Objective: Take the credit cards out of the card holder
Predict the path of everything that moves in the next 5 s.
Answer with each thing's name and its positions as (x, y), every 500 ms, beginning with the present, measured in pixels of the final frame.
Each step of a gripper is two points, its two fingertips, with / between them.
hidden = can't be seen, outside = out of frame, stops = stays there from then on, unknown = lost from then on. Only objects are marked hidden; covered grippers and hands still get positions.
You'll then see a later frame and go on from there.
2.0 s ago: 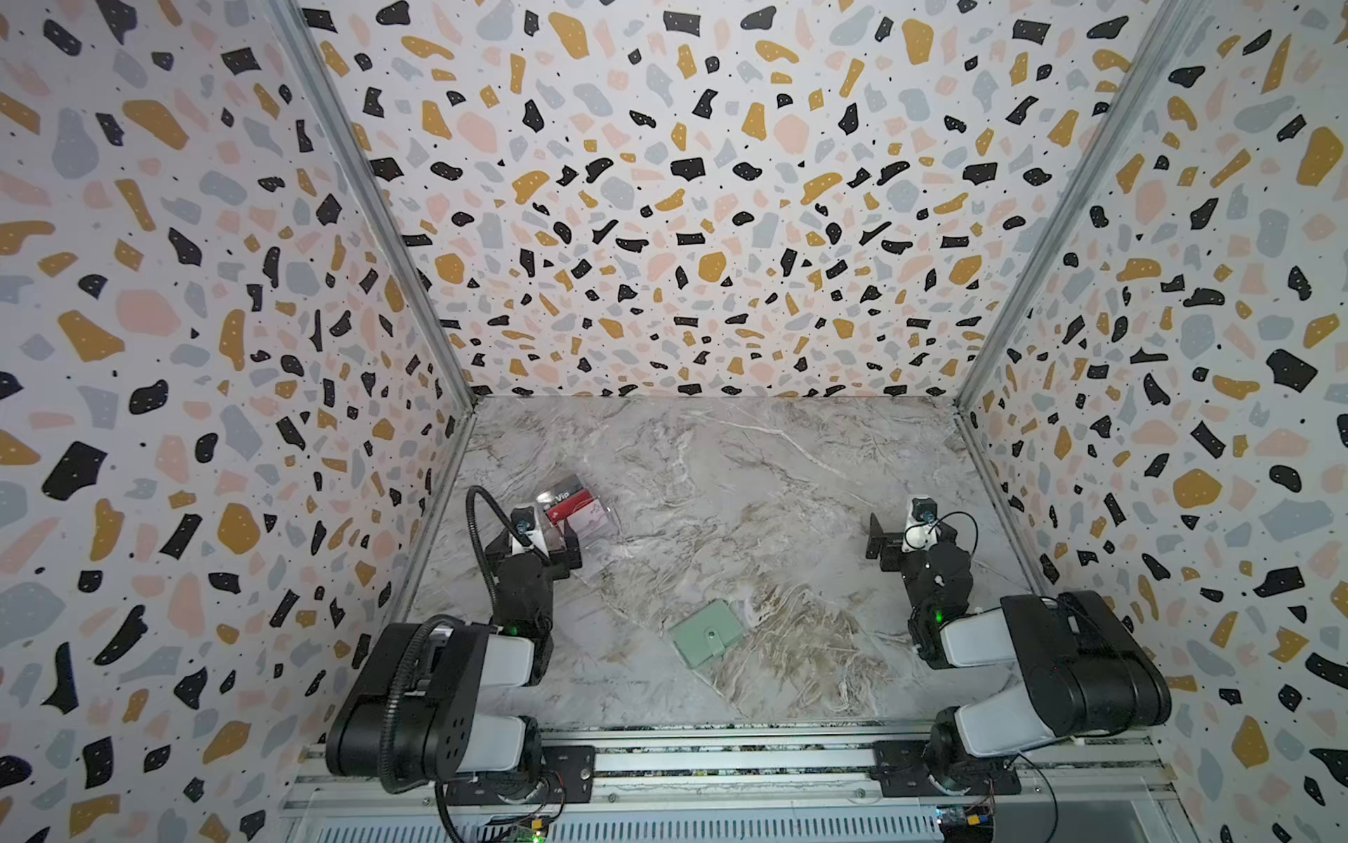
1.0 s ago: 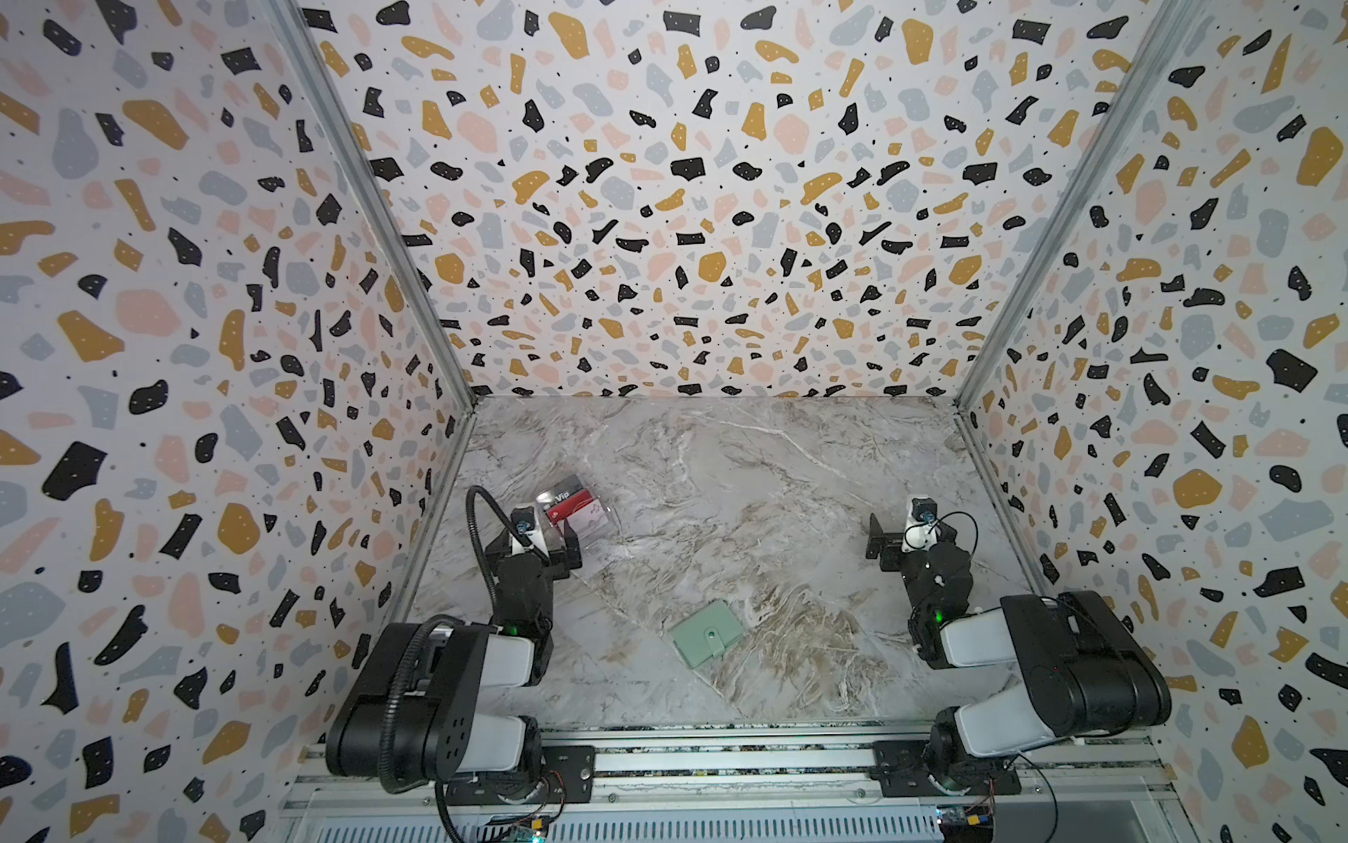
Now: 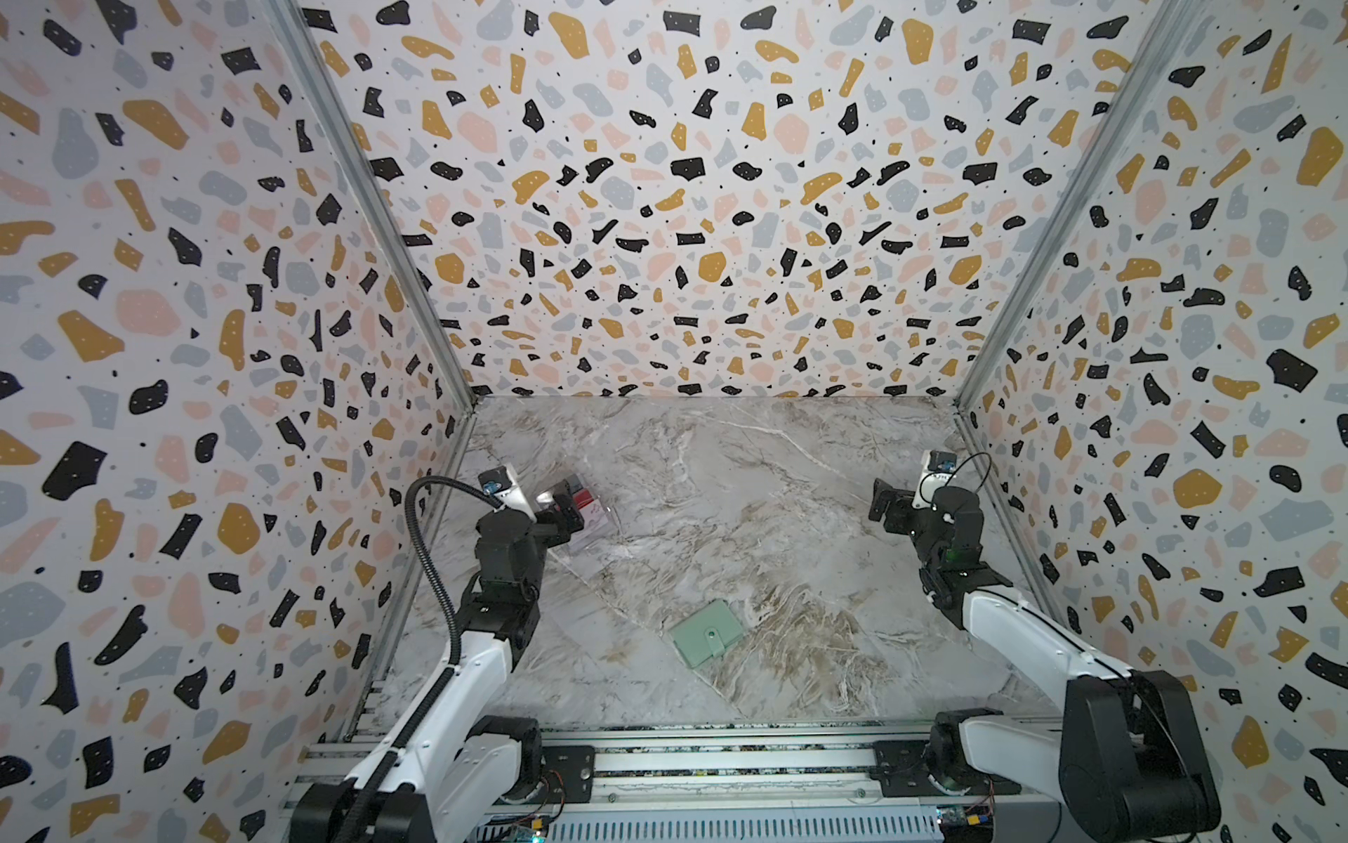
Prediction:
mint green card holder: (708, 632) (708, 632) (708, 632) (708, 632) (708, 633) (710, 635) (712, 637) (711, 638) (708, 633) (704, 617) (696, 592)
robot's left gripper: (513, 499)/(565, 483) (592, 543)/(633, 542) (655, 592)/(685, 600) (676, 603)/(701, 612) (681, 627)/(705, 634) (689, 640)/(709, 642) (692, 638)/(710, 637) (697, 636)/(713, 637) (703, 642)/(708, 641) (698, 623)/(702, 623) (691, 591)/(696, 591)
robot's right gripper: (876, 482)/(928, 489) (791, 553)/(827, 548) (746, 638)/(768, 632) (734, 646)/(748, 644) (728, 633)/(737, 634) (728, 619)/(736, 620) (731, 614)/(745, 615) (725, 636)/(735, 637) (722, 638)/(731, 639) (724, 600)/(741, 599) (707, 570)/(722, 569)

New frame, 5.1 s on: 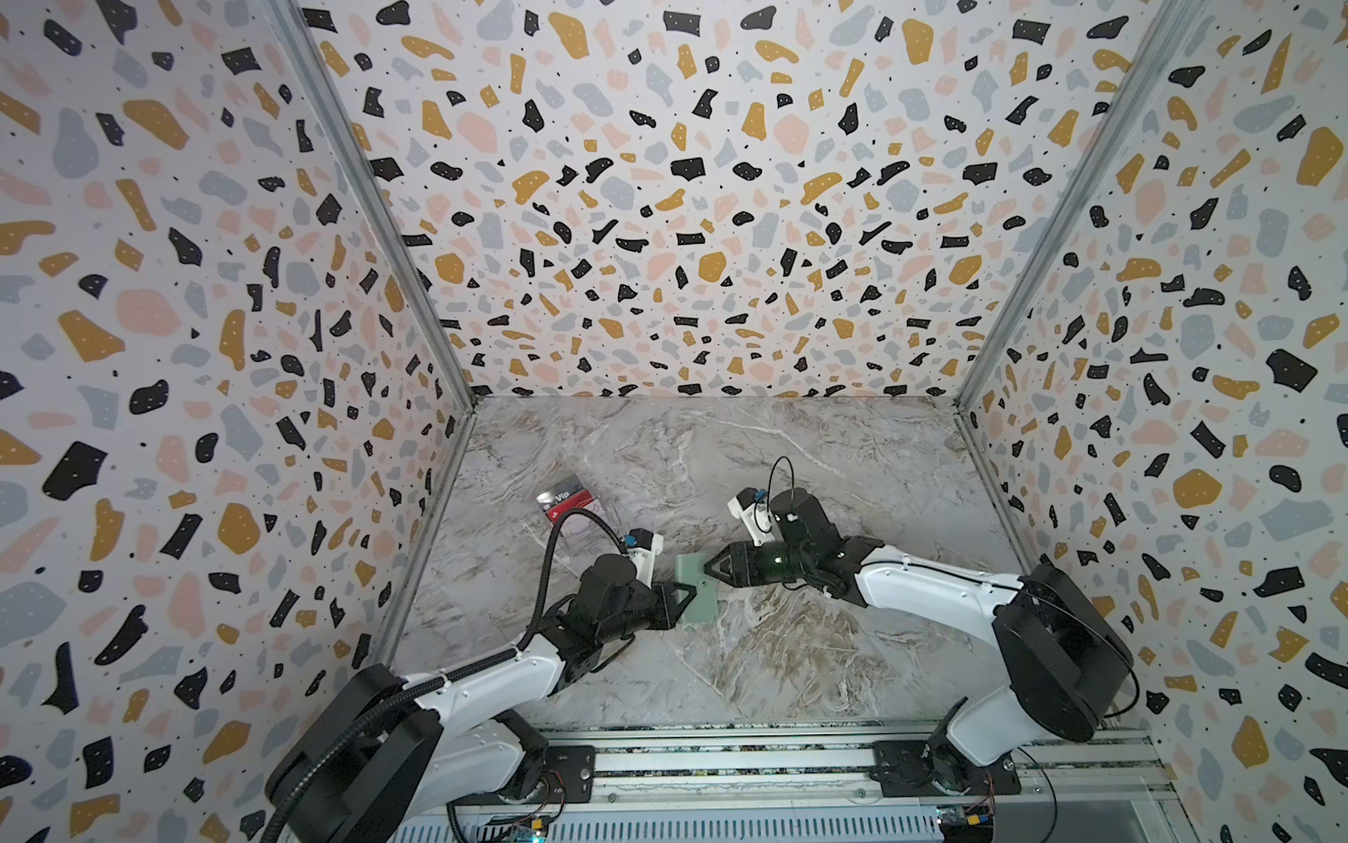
mint green card holder: (695, 588) (693, 586) (688, 586) (685, 587) (683, 576) (697, 561) (717, 545) (724, 542) stops
robot's left gripper: (691, 590)/(695, 589) (688, 587)/(692, 587) (682, 586)/(687, 586) (676, 587)/(681, 587) (674, 576)/(678, 576) (685, 562)/(689, 562) (712, 547)/(715, 549) stops
robot's right gripper: (704, 570)/(719, 569) (692, 576)/(705, 575) (684, 577)/(698, 575) (686, 581)/(693, 579) (703, 581)/(704, 581) (739, 568)/(750, 566) (749, 575)/(757, 568) (751, 562)/(755, 555) (755, 551)/(759, 546) stops

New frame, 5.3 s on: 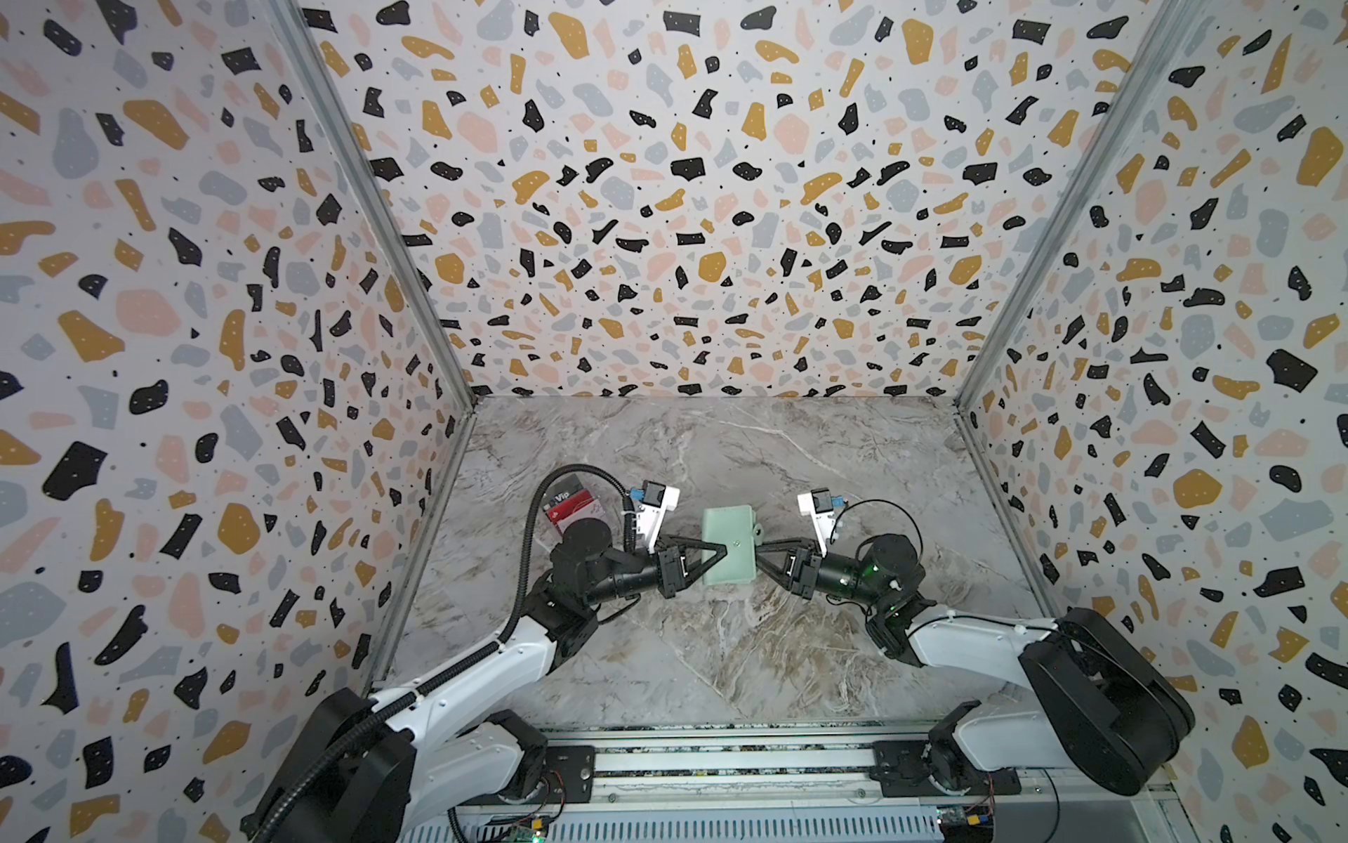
mint green card holder: (729, 544) (729, 544) (727, 545) (730, 544) (735, 545) (737, 553) (735, 564) (733, 578) (729, 592) stops
robot's left gripper: (722, 551)/(724, 553) (721, 549)/(723, 551) (701, 537)/(717, 545) (695, 537)/(718, 546) (716, 540)/(743, 549) (721, 547)/(736, 550) (721, 565)/(722, 565) (712, 589)/(713, 589) (709, 603)/(709, 603) (705, 605)/(706, 605) (694, 607)/(707, 608)
robot's right gripper: (745, 552)/(746, 550) (745, 551)/(745, 550) (747, 551)/(748, 550) (749, 548)/(749, 548) (754, 548)/(755, 548) (760, 546)/(761, 546) (761, 560)/(763, 560) (762, 581)/(764, 581) (760, 592)/(761, 591) (761, 590)/(763, 590) (773, 596)/(784, 595)

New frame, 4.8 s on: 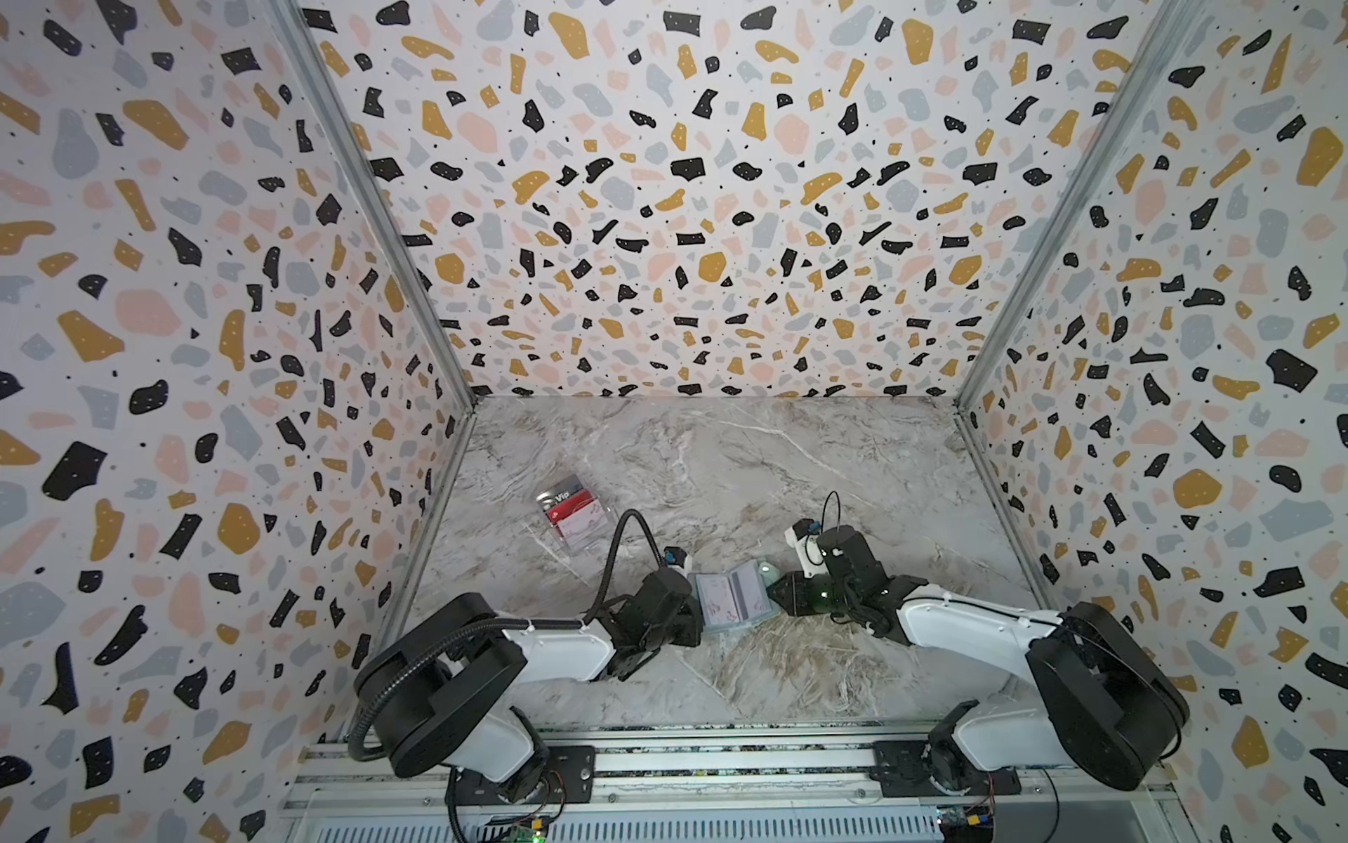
robot's right gripper: (767, 593)/(774, 592) (783, 597)/(798, 597) (771, 580)/(796, 576) (755, 589)/(779, 586) (754, 599)/(777, 597) (753, 600)/(775, 598) (750, 598)/(769, 597) (749, 601)/(765, 600) (737, 594)/(753, 591) (723, 599)/(737, 594) (717, 604)/(731, 598)

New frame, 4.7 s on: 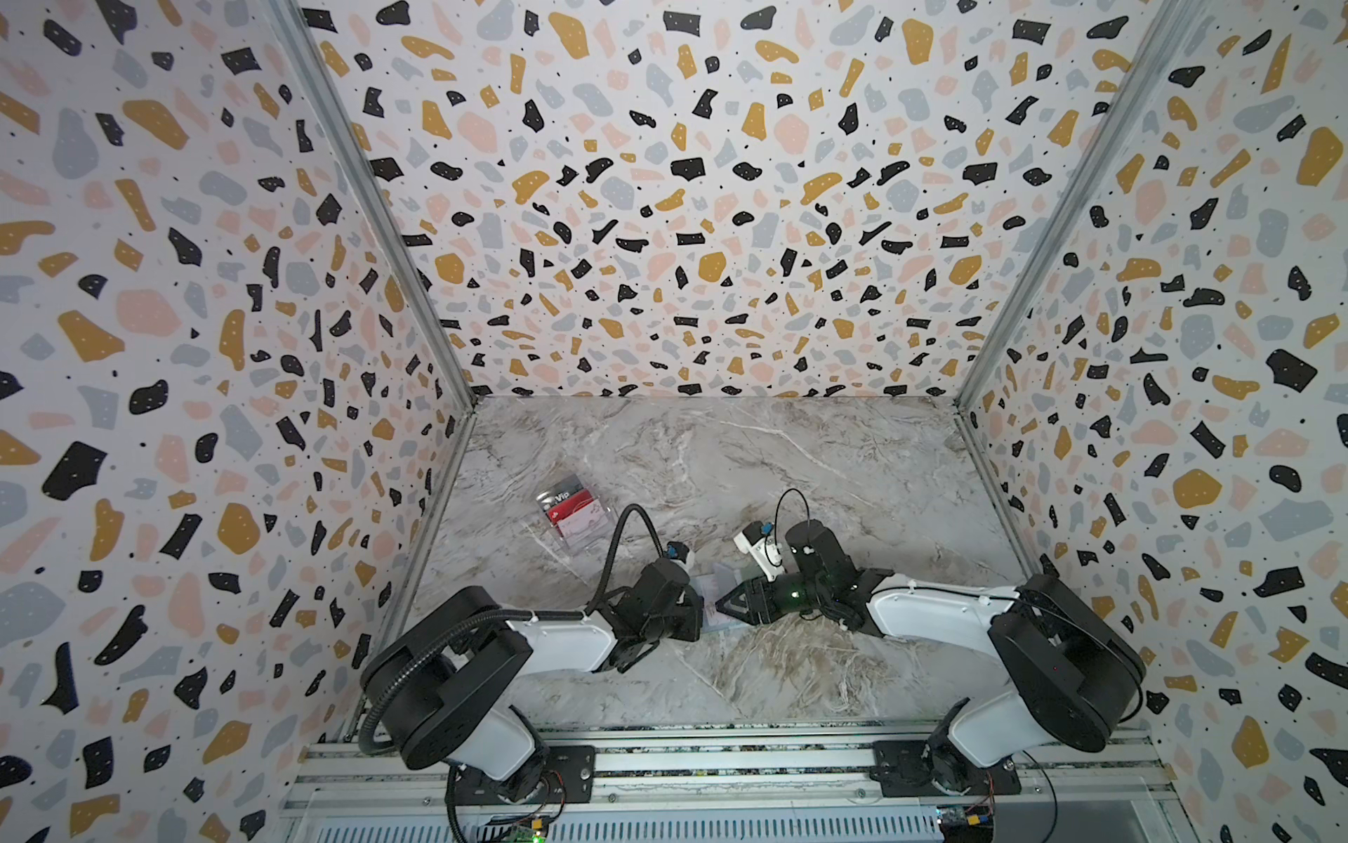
robot's right gripper: (717, 606)/(731, 600) (721, 600)/(738, 593) (712, 600)/(738, 586) (712, 607)/(736, 594) (720, 602)/(742, 591) (742, 593)/(764, 584) (761, 575)/(783, 566) (736, 593)/(753, 587) (735, 596)/(747, 594) (729, 601)/(738, 600) (730, 603)/(737, 603)

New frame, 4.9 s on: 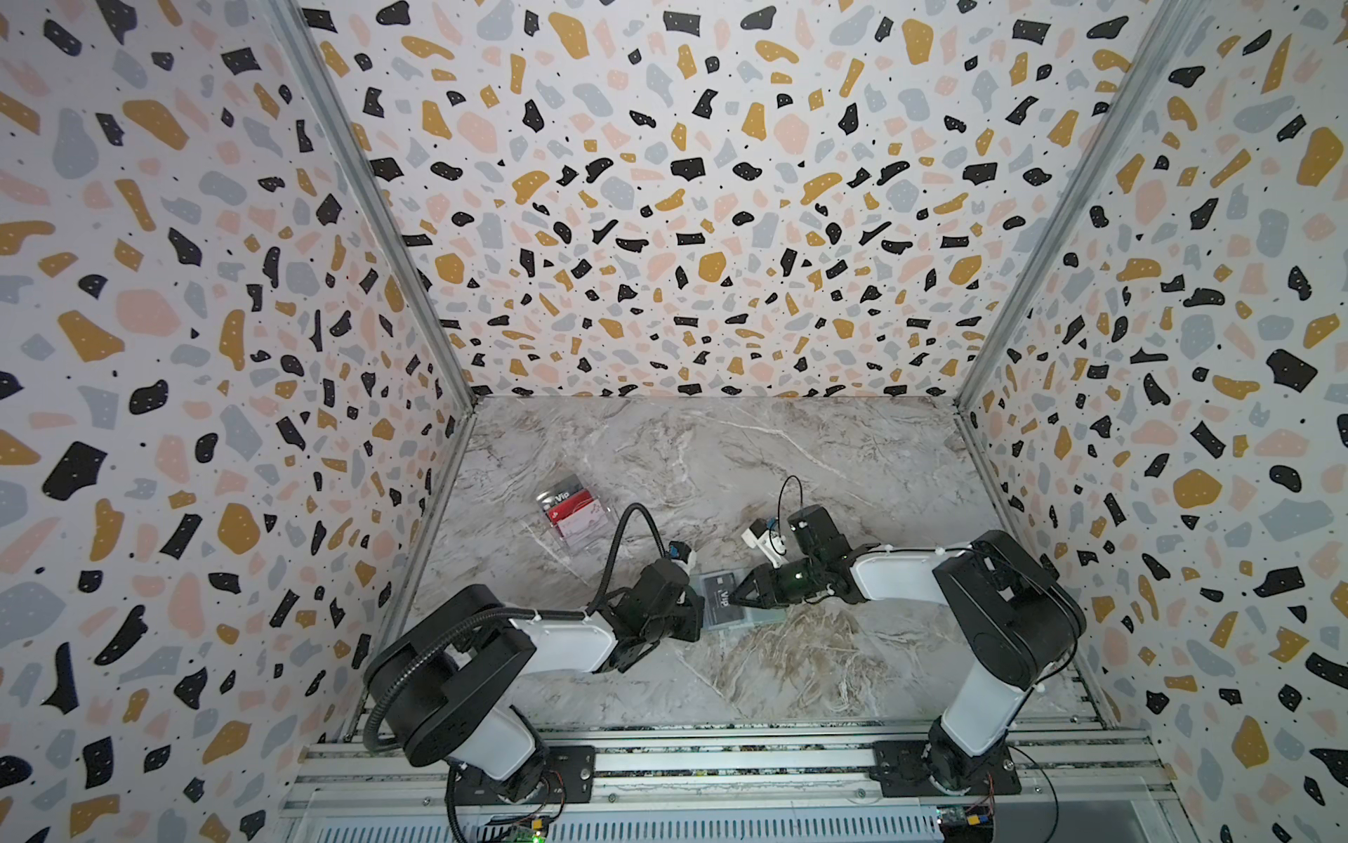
black credit card: (722, 599) (722, 599) (721, 597) (721, 596) (722, 596) (734, 593) (738, 591) (743, 589) (751, 584) (749, 587) (740, 596)
robot's left gripper: (701, 604)/(701, 604) (701, 604)/(701, 604) (701, 604)/(701, 604) (700, 604)/(700, 604) (700, 604)/(700, 604) (700, 604)/(700, 604) (700, 603)/(700, 603) (696, 604)/(696, 604) (689, 605)/(694, 605) (672, 581)/(701, 588) (701, 572)/(721, 589)
robot's right gripper: (729, 601)/(737, 601) (729, 602)/(736, 603) (723, 607)/(729, 608) (712, 607)/(719, 608) (719, 605)/(725, 607) (729, 604)/(734, 605) (735, 600)/(739, 601) (743, 598)/(744, 598) (755, 596)/(756, 596) (756, 585)/(757, 585) (751, 598)/(751, 598)

